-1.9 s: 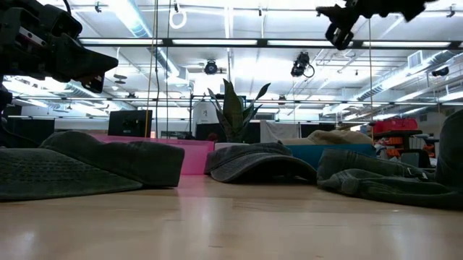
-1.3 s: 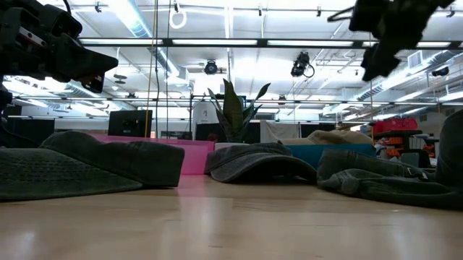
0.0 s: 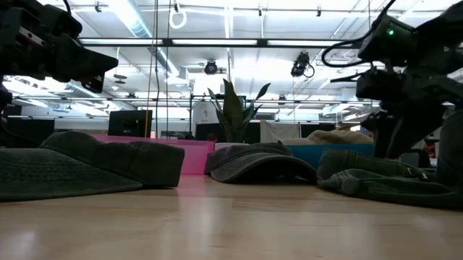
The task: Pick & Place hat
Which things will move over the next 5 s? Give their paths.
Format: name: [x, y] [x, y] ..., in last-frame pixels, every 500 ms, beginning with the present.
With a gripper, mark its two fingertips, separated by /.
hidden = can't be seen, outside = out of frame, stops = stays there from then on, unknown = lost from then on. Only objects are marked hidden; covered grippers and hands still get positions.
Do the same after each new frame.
dark green visor cap: [402, 172] [397, 173] [322, 140] hidden hidden hidden hidden hidden hidden hidden hidden
robot's left gripper: [116, 64]/[116, 64] [116, 64]/[116, 64] [116, 64]/[116, 64] [116, 64]/[116, 64] [116, 64]/[116, 64] [117, 56]/[117, 56] [114, 9]/[113, 9] outside outside outside outside
robot's right gripper: [388, 158]/[374, 160] [389, 179]/[383, 180] [333, 124]/[332, 124] [279, 13]/[279, 13] outside outside outside outside outside outside outside

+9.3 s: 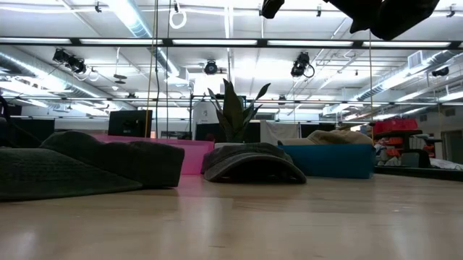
dark green visor cap: hidden hidden hidden hidden hidden [206, 13] [193, 43] [179, 72] [167, 98] [161, 105] [154, 113]
robot's left gripper: outside outside outside outside outside outside [217, 16]/[217, 17] [190, 61]/[190, 62] [165, 85]/[165, 85] [139, 98]/[139, 98] [136, 104]/[136, 104]
robot's right gripper: outside outside outside outside outside outside outside outside outside stops

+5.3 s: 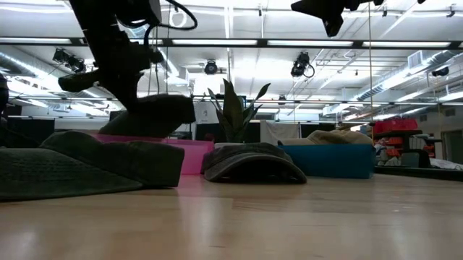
dark green visor cap: [150, 119] [158, 129] [159, 134] [156, 149] [155, 154] stops
robot's left gripper: [133, 109]/[133, 109] [140, 119]/[140, 119] [140, 126]/[140, 126] [138, 146]/[137, 146] [151, 144]/[142, 146] [159, 123]/[147, 127] [165, 104]/[156, 102] [131, 85]/[108, 76] [96, 101]/[57, 92] [87, 134]/[52, 129] [84, 134]/[61, 131]

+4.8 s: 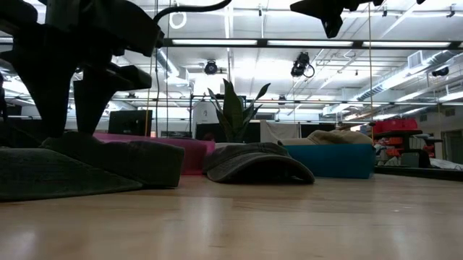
dark green visor cap: [88, 167] [87, 167] [80, 166] [80, 143] [105, 101] [132, 76] [126, 98] [135, 113] [144, 128] [147, 137] [144, 137]
robot's left gripper: [84, 134]/[57, 131] [87, 133]/[69, 131] [65, 137]/[64, 137] [53, 111]/[52, 111] [107, 55]/[107, 55] [135, 53]/[135, 53] [129, 80]/[129, 80] [128, 118]/[128, 118] [134, 129]/[134, 129] [128, 130]/[128, 131] [133, 124]/[125, 127]
robot's right gripper: outside/[291, 7] outside/[291, 7] outside/[291, 7] outside/[291, 7] outside/[291, 7] outside/[291, 7] outside/[291, 10] [283, 0]/[281, 15] stops

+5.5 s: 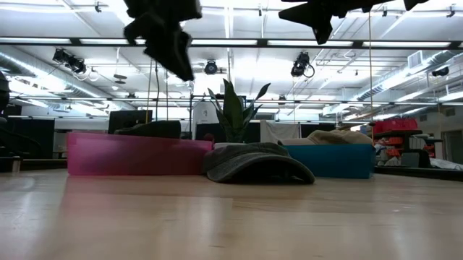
dark green visor cap: [149, 156] [149, 156] [149, 156] [149, 156] [149, 156] [149, 156] [149, 156] [149, 156] [149, 156] [159, 156] [164, 157]
dark green visor cap: [140, 137] [140, 137] [140, 137] [140, 137] [140, 137] [140, 137] [140, 137] [140, 137] [140, 137] [148, 140] [153, 142]
dark gray visor cap: [258, 163] [258, 163] [258, 163] [259, 165] [259, 166] [237, 140] [209, 107] [176, 75] [156, 92] [155, 119] [154, 135]
pink plastic bin: [139, 155] [139, 155] [139, 155] [139, 155] [139, 155] [139, 155] [139, 155] [139, 155] [139, 155] [148, 155] [154, 155]
robot's left gripper: [192, 77]/[184, 78] [215, 71]/[212, 70] [246, 95]/[246, 95] [249, 124]/[251, 123] [251, 158]/[253, 159] [279, 123]/[279, 123] [234, 102]/[234, 102] [183, 64]/[183, 64] [169, 88]/[169, 88] [165, 160]/[165, 160] [166, 160]/[167, 160]
robot's right gripper: outside/[279, 15] outside [342, 2]/[334, 13] [354, 19]/[348, 28] [352, 20]/[347, 29] [352, 20]/[347, 29] [351, 22]/[346, 31] [351, 23]/[346, 32] [351, 23]/[346, 32] [349, 26]/[345, 35] [349, 27]/[344, 36]

